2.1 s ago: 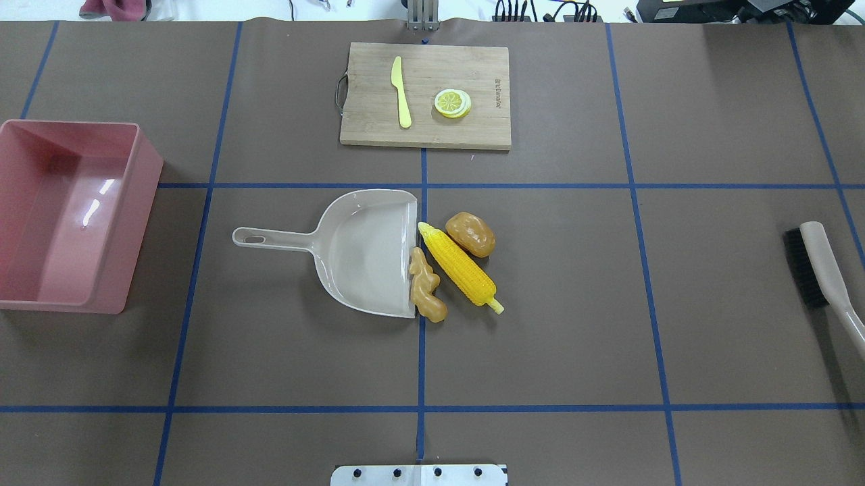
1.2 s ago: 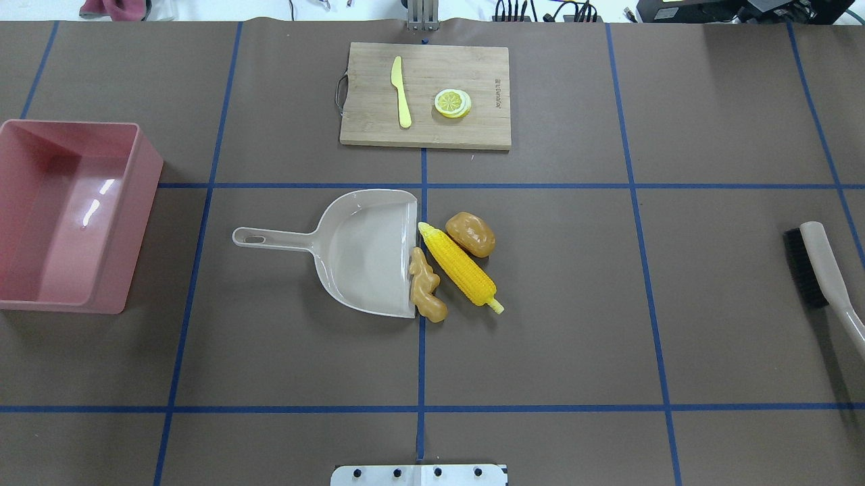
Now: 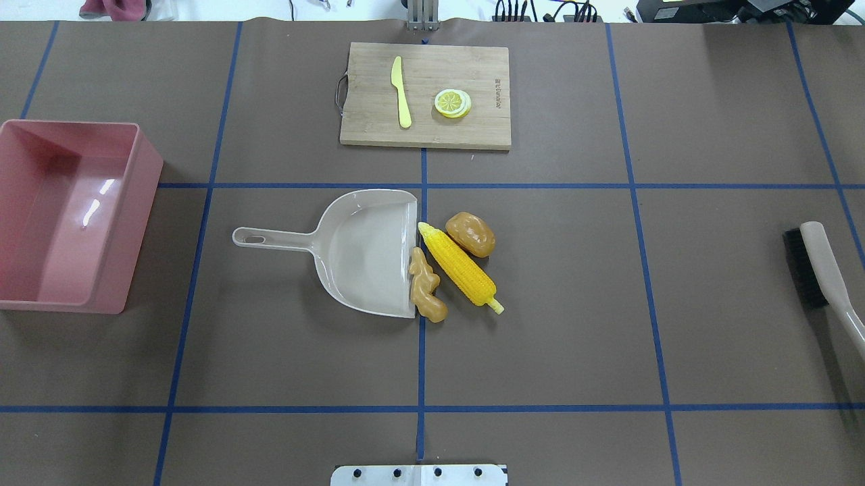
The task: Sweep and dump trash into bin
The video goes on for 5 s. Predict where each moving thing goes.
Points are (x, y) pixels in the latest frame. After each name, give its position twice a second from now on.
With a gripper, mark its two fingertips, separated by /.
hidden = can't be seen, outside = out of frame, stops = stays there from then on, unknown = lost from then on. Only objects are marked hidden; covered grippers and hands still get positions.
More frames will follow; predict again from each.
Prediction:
white brush with black bristles: (828, 283) (828, 283) (828, 283) (828, 283) (828, 283) (828, 283) (828, 283) (824, 286) (798, 286) (720, 283) (641, 279)
robot's left gripper: outside outside outside/(23, 195) (137, 173)/(160, 210) (216, 180)/(231, 224) (289, 201)/(295, 253) (304, 203)/(299, 260) (304, 215)/(293, 265) (307, 225)/(302, 272) stops
robot's right gripper: outside outside (852, 281)/outside (827, 317)/outside (847, 339)/outside (843, 347)/outside (842, 354)/outside (838, 361)/(854, 361) (803, 347)/(819, 347) (742, 311)/(758, 310) (642, 318)/(658, 317)

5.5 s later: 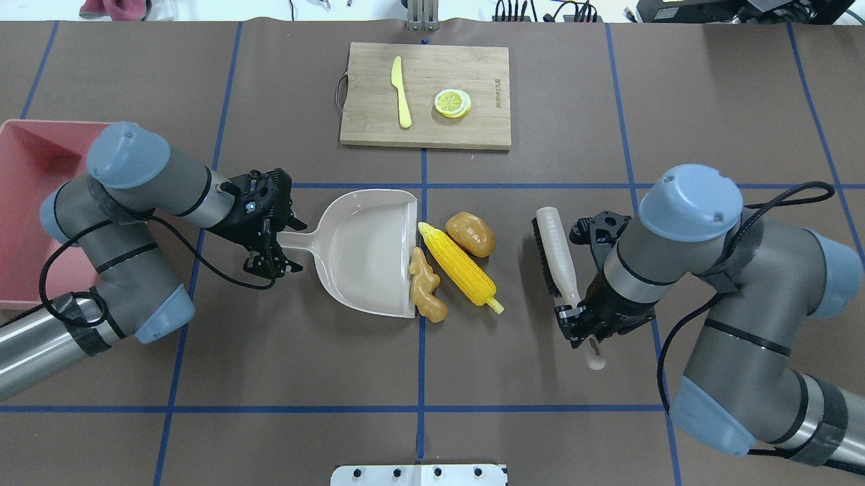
white brush with black bristles: (562, 275) (537, 282) (511, 288) (471, 289) (437, 285) (409, 277) (404, 262) (422, 237) (475, 214) (555, 194) (688, 198)
yellow corn cob: (459, 267) (459, 267) (458, 268) (436, 284) (410, 286) (388, 290) (388, 291) (390, 292) (390, 292) (391, 292) (403, 272)
brown potato: (470, 235) (469, 235) (465, 235) (433, 231) (402, 226) (377, 227) (373, 226) stops
tan ginger root: (426, 286) (426, 286) (425, 287) (415, 302) (396, 305) (372, 306) (370, 306) (370, 306) (370, 306) (371, 307) (385, 299)
robot's right gripper: (571, 343)/(587, 342) (539, 356)/(555, 354) (518, 355)/(533, 353) (477, 356)/(493, 354) (442, 352)/(458, 351) (410, 343)/(426, 342) (400, 327)/(416, 325) (404, 297)/(420, 297) (449, 278)/(465, 278) (569, 259)/(586, 259) (707, 269)/(724, 268)

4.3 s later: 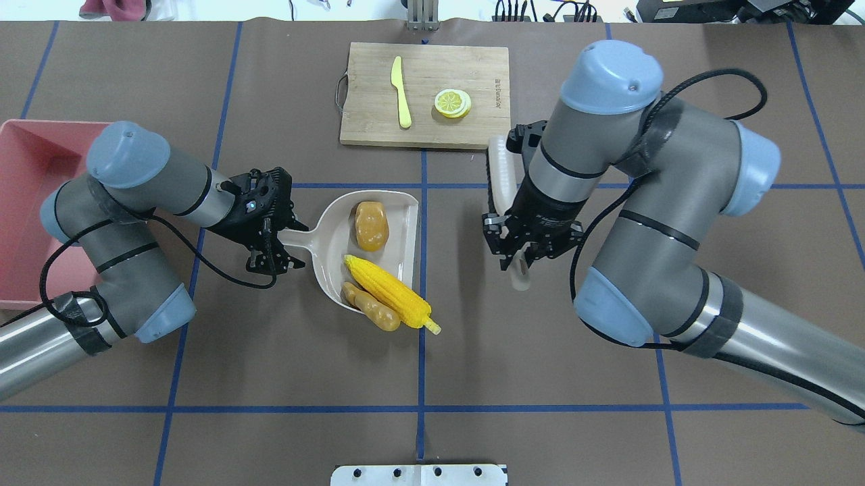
white brush with black bristles: (504, 201) (620, 191) (753, 205) (719, 217) (684, 229) (619, 256) (550, 281) (510, 293) (473, 291) (440, 282) (428, 268)
yellow corn cob: (391, 292) (395, 287) (411, 257) (414, 258) (417, 259) (418, 259) (416, 259) (415, 259) (400, 257) (387, 256) (381, 256)
tan ginger root: (370, 306) (375, 305) (395, 293) (397, 293) (400, 293) (400, 293) (399, 293) (398, 292) (397, 292) (385, 291) (375, 291)
robot's right gripper: (505, 267)/(522, 268) (639, 259)/(656, 258) (779, 275)/(797, 274) (815, 282)/(833, 280) (700, 295)/(718, 296) (604, 328)/(622, 329) (548, 347)/(566, 348) (509, 360)/(526, 360) (466, 354)/(483, 355) (424, 347)/(441, 349) (412, 327)/(430, 330)

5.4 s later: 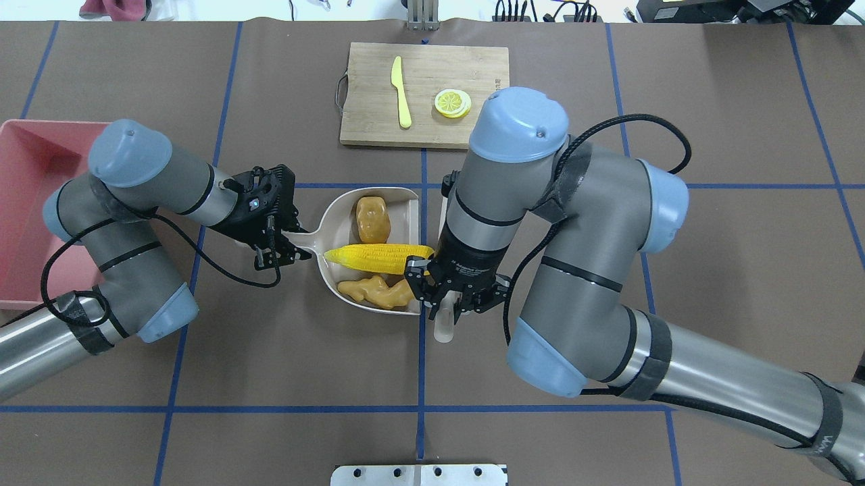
white dustpan: (354, 248) (362, 241) (340, 206) (261, 173) (144, 156) (88, 146) (41, 136) (0, 128) (0, 126) (0, 135) (4, 144)
white brush with black bristles: (446, 254) (561, 218) (697, 235) (791, 263) (836, 281) (842, 287) (843, 291) stops
yellow corn cob: (385, 258) (396, 252) (377, 221) (301, 188) (189, 166) (119, 161) (56, 158) (11, 163) (69, 187) (83, 185) (96, 181)
brown potato: (373, 220) (379, 212) (356, 178) (275, 145) (156, 125) hidden hidden hidden (95, 166) (99, 169) hidden
tan ginger root: (377, 292) (387, 286) (367, 254) (293, 223) (183, 205) hidden hidden hidden (56, 215) (85, 218) (86, 217)
robot's left gripper: (313, 241)/(312, 258) (319, 237)/(318, 254) (298, 202)/(297, 220) (223, 171)/(225, 190) (86, 168)/(89, 188) outside outside outside outside outside outside
robot's right gripper: (447, 310)/(465, 314) (554, 285)/(573, 288) (729, 302)/(748, 302) (837, 350)/(855, 348) outside outside outside outside outside outside outside

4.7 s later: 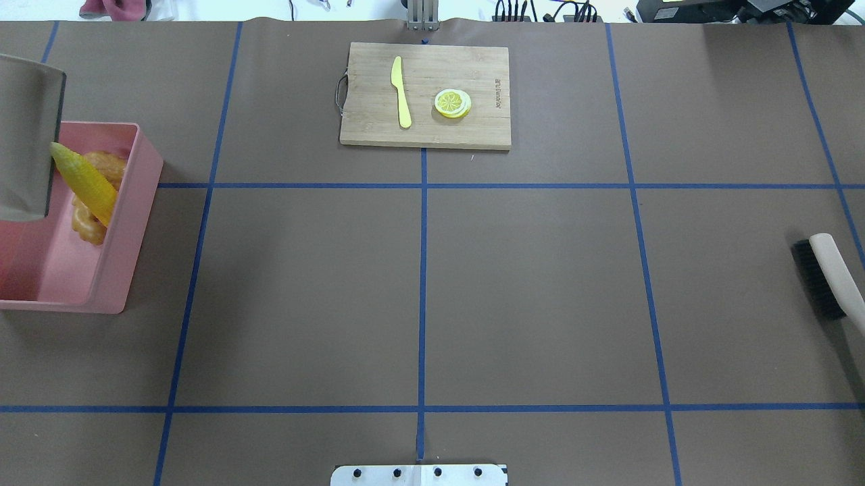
white dustpan: (0, 139) (7, 147) (23, 156) (156, 190) (286, 229) (346, 283) (352, 283) (350, 273) (347, 266) (351, 261) (354, 259)
yellow corn cob: (86, 185) (102, 179) (116, 173) stops
robot's left gripper: outside outside outside (54, 153)/(50, 175) (234, 219)/(230, 239) (303, 271)/(298, 290) (309, 272)/(305, 290) (302, 253)/(300, 271) (302, 254)/(300, 271) (306, 254)/(305, 271) (311, 252)/(309, 269)

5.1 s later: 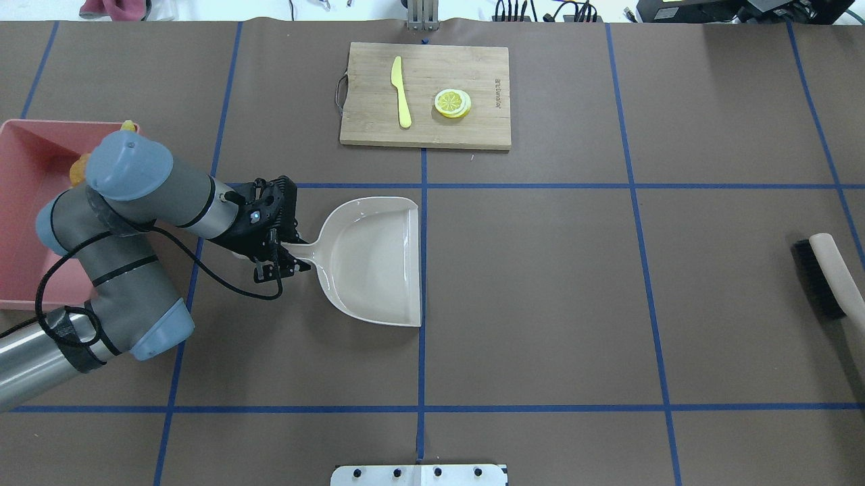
robot's left gripper: (311, 252)/(310, 269) (312, 249)/(310, 266) (311, 250)/(309, 267) (311, 250)/(309, 267) (309, 251)/(308, 268) (305, 240)/(301, 282) (276, 233)/(271, 285) (223, 173)/(231, 226) (173, 158)/(207, 192) (71, 117)/(114, 133) outside/(1, 158)

